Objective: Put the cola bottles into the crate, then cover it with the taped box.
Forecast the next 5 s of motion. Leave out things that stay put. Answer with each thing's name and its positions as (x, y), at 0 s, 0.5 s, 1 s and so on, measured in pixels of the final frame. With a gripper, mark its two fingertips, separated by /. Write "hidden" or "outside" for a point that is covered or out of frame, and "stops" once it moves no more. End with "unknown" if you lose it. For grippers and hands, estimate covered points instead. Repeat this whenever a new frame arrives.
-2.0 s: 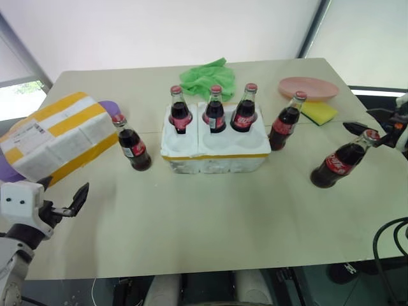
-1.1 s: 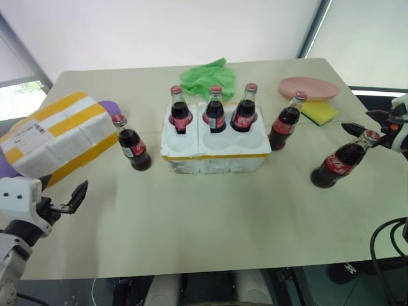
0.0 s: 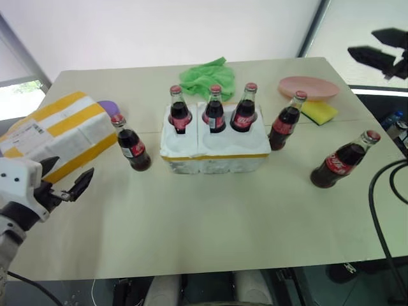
glass cola bottle: (133, 145) (133, 145) (133, 145) (133, 145) (131, 144) (127, 138) (145, 127) (162, 116) (179, 116) (186, 128) (184, 135)
glass cola bottle: (342, 162) (342, 162) (343, 163) (343, 163) (343, 163) (343, 163) (345, 164) (347, 165) stops
glass cola bottle: (285, 124) (285, 124) (286, 124) (286, 124) (286, 124) (287, 124) (289, 125) (291, 125) stops
white foam box with yellow tape: (59, 140) (59, 138) (59, 138) (59, 138) (59, 138) (59, 136) (60, 135) (61, 134) stops
left gripper: (59, 157)/(94, 168) (71, 138)/(103, 153) (101, 141)/(126, 154) (120, 137)/(142, 153) (126, 133)/(149, 146) (126, 130)/(146, 142) (146, 120)/(164, 134) (165, 111)/(181, 126) (183, 113)/(198, 129) (188, 128)/(202, 141) (186, 129)/(201, 148)
right gripper: (372, 32)/(347, 49) (322, 78)/(326, 107) (312, 94)/(315, 126) (314, 92)/(316, 122) (313, 94)/(314, 122) (309, 101)/(312, 131) (308, 102)/(310, 131) (307, 102)/(308, 132) (307, 103)/(305, 132) (304, 99)/(303, 130) (298, 101)/(297, 133)

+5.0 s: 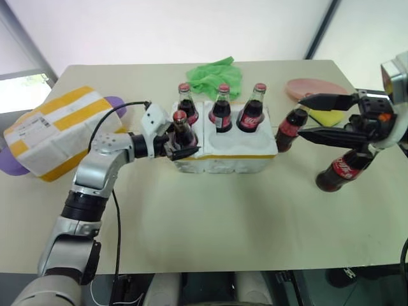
glass cola bottle: (349, 166) (349, 167) (349, 167) (347, 166) (346, 165) (347, 165) (348, 165) (338, 135) (281, 101) (234, 106) (222, 112)
left gripper: (186, 129)/(201, 148) (154, 80)/(173, 107) (168, 86)/(187, 115) (185, 106)/(202, 132) (184, 108)/(201, 134) (186, 116)/(200, 143) (193, 124)/(203, 155) (193, 125)/(203, 156) (175, 115)/(188, 146) (167, 116)/(182, 148) (164, 118)/(181, 149)
right gripper: (298, 101)/(297, 133) (303, 92)/(300, 123) (344, 92)/(335, 116) (390, 123)/(370, 138) (378, 153)/(352, 165) (362, 160)/(334, 169) (354, 160)/(329, 166) (341, 133)/(318, 140) (274, 104)/(255, 116) (227, 109)/(212, 123) (219, 115)/(204, 130)

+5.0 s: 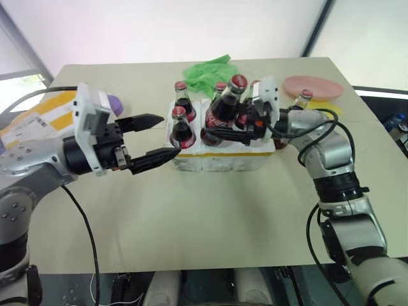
glass cola bottle: (222, 112) (231, 110) (231, 116) (217, 128) stops
glass cola bottle: (289, 123) (291, 124) (289, 124) (284, 122) (282, 122) (282, 122) (282, 122) (282, 122) (282, 122) (282, 122) (283, 88)
white foam box with yellow tape: (59, 132) (63, 132) (60, 132) (54, 136) stops
left gripper: (164, 118)/(181, 149) (165, 121)/(182, 152) (162, 115)/(180, 145) (162, 112)/(180, 141) (164, 111)/(182, 140) (170, 110)/(186, 138) (173, 107)/(187, 136) (174, 108)/(189, 137) (173, 109)/(189, 139) stops
right gripper: (219, 115)/(204, 130) (226, 112)/(212, 126) (226, 117)/(213, 133) (214, 125)/(202, 145) (229, 112)/(216, 135) (276, 88)/(260, 106) (305, 108)/(284, 122) (294, 121)/(273, 132) (289, 119)/(268, 128) (284, 115)/(266, 124) (278, 86)/(259, 98)

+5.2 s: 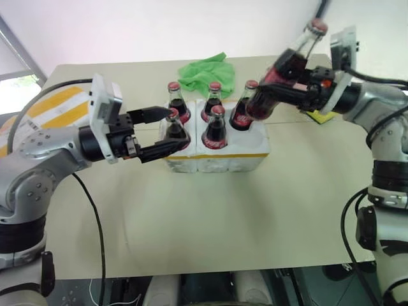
glass cola bottle: (283, 75) (259, 106) (249, 121) (248, 126) (248, 128) (249, 129) stops
left gripper: (173, 112)/(189, 141) (174, 113)/(189, 142) (173, 113)/(188, 142) (148, 104)/(170, 132) (118, 93)/(147, 118) (80, 87)/(117, 106) outside outside outside (6, 147)/(13, 166) (12, 144)/(18, 162)
right gripper: (275, 74)/(256, 87) (253, 103)/(237, 119) (243, 119)/(231, 137) (263, 101)/(252, 123) (290, 75)/(280, 102) (294, 65)/(291, 93) (273, 82)/(275, 111) (260, 92)/(264, 122) (260, 94)/(262, 124) stops

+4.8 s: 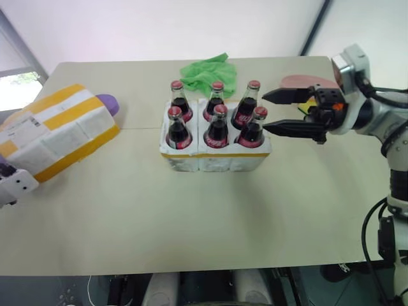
white foam box with yellow tape: (57, 133) (54, 132) (53, 121) (69, 98) (130, 37) (211, 69) (218, 91) (219, 100) (219, 105) (218, 108) (216, 109)
left gripper: (8, 146)/(15, 164) (15, 142)/(21, 158) (13, 134)/(18, 144) (14, 110)/(19, 121) (59, 38)/(63, 50) (148, 61)/(150, 73) (158, 83)/(159, 95) (159, 93)/(161, 105) (161, 99)/(162, 112) (161, 101)/(162, 113) (160, 102)/(161, 116)
right gripper: (261, 97)/(263, 126) (263, 96)/(263, 125) (268, 93)/(267, 122) (274, 95)/(272, 122) (295, 89)/(288, 116) (311, 88)/(300, 113) (309, 85)/(298, 110) (301, 87)/(291, 113) (306, 93)/(298, 119) (308, 111)/(302, 137) (307, 127)/(301, 151)

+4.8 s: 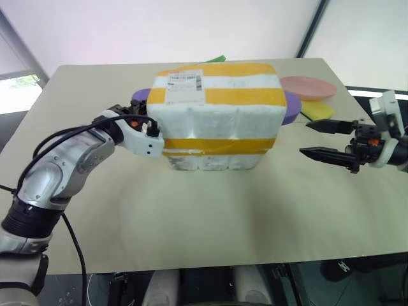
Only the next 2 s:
left gripper: (159, 102)/(161, 114) (160, 102)/(162, 118) (153, 103)/(158, 126) (123, 107)/(134, 133) (102, 113)/(119, 137)

